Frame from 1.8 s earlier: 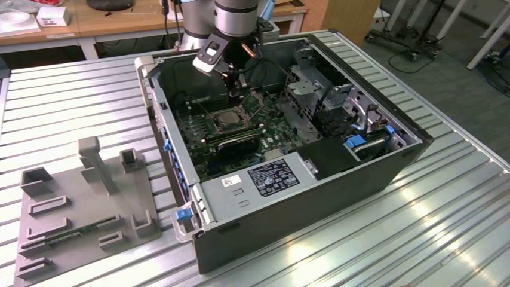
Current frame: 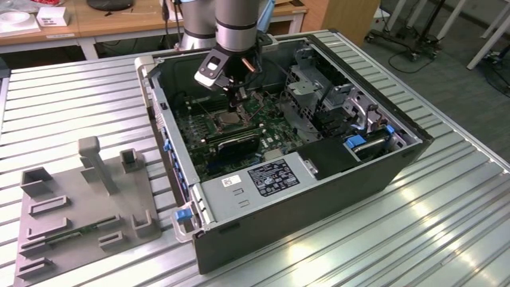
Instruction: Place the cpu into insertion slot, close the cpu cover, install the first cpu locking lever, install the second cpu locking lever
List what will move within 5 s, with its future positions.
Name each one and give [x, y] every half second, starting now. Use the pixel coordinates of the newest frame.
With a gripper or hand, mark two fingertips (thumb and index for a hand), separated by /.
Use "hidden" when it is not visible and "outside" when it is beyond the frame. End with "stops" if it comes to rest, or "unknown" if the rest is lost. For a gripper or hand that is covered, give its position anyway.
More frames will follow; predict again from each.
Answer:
human hand: outside outside outside [492, 260]/[502, 226] [492, 265]/[505, 229] [440, 277]/[440, 256] [400, 285]/[390, 277] outside outside outside outside

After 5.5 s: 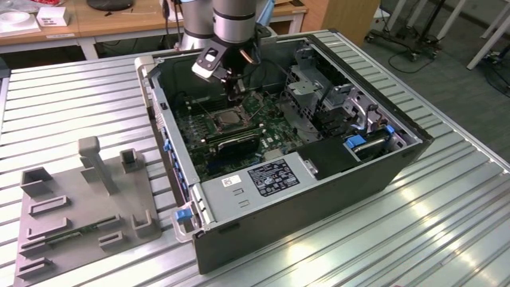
gripper: [232, 107]/[232, 107] [232, 104]/[232, 104] [232, 102]/[232, 102] [233, 100]/[232, 100] [233, 100]/[232, 99] [233, 99]/[233, 99] [234, 99]/[234, 99] [236, 99]/[236, 99] [239, 98]/[239, 98] [242, 97]/[242, 97] [244, 97]/[244, 97]

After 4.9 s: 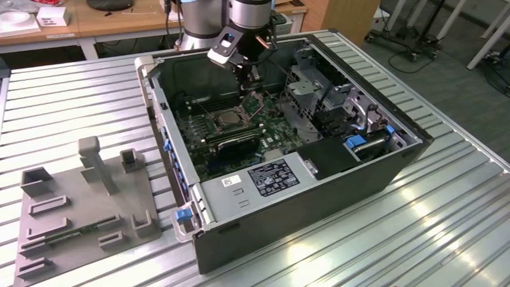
gripper: [244, 97]/[244, 97] [246, 96]/[246, 96] [248, 96]/[248, 96] [251, 95]/[251, 95] [254, 95]/[254, 95] [257, 94]/[256, 94] [259, 93]/[259, 93] [262, 93]/[262, 93] [265, 92]/[264, 92] stops

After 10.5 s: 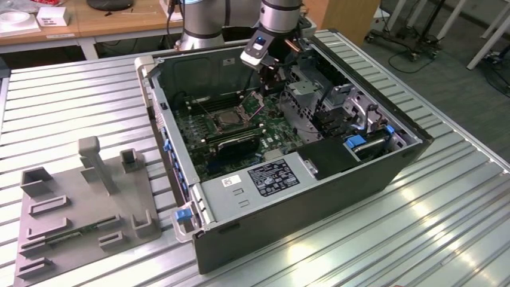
gripper: [267, 96]/[267, 96] [267, 97]/[266, 97] [266, 99]/[266, 98] [266, 100]/[266, 100] [266, 100]/[266, 100] [266, 100]/[266, 100] [264, 100]/[264, 100] [262, 101]/[262, 101] [260, 101]/[260, 101] stops

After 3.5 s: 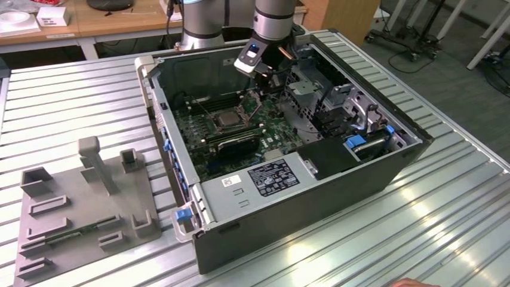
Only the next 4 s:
metal cpu socket cover: [250, 104] [249, 104] [248, 104] [247, 104] [246, 104] [245, 104] [244, 104] stops
gripper: [262, 101]/[262, 101] [260, 101]/[260, 101] [259, 102]/[258, 102] [257, 102]/[257, 102] [255, 103]/[255, 103] [253, 104]/[253, 103] [251, 104]/[251, 104] stops

